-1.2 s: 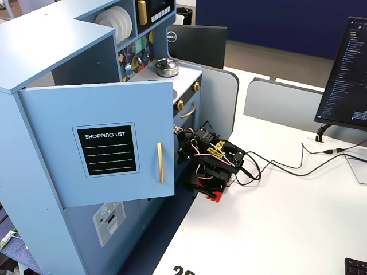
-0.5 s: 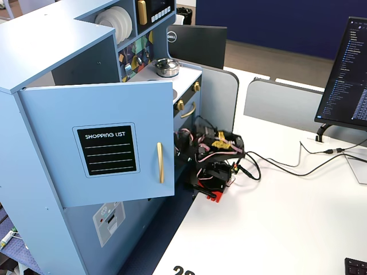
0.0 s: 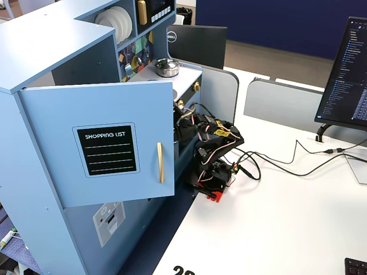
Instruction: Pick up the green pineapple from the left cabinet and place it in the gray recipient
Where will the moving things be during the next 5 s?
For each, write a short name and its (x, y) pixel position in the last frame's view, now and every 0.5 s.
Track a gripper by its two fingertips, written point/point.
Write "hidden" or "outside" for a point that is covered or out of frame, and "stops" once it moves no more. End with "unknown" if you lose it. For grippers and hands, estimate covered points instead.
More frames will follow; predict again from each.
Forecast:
black robot gripper: (154, 141)/(150, 129) (148, 147)/(145, 134) (142, 152)/(140, 139) (135, 153)/(133, 141) (128, 151)/(127, 142) (134, 154)/(132, 146) (155, 128)/(154, 120) (157, 108)/(156, 100) (150, 109)/(146, 100) (147, 115)/(141, 107) (160, 141)/(156, 136)

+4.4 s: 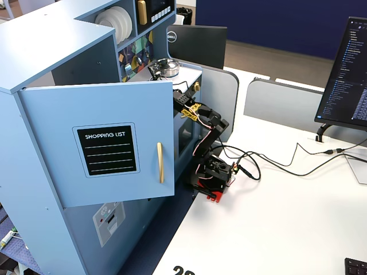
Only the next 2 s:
black robot gripper: (144, 109)/(138, 101) (157, 135)/(153, 130) (171, 161)/(168, 159) (178, 166)/(177, 164) (179, 165)/(178, 163)

